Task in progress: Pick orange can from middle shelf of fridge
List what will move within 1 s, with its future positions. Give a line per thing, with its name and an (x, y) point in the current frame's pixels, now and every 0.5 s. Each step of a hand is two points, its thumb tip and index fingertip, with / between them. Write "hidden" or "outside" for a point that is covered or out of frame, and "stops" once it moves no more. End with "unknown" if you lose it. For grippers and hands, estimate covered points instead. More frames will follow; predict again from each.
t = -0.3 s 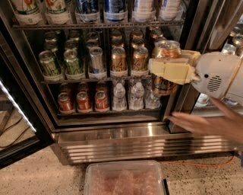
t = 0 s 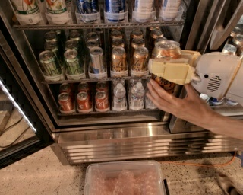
orange can: (166, 68) (166, 68) (160, 67)
human hand: (186, 83)/(151, 80) (182, 80)/(150, 73) (176, 80)/(148, 76)

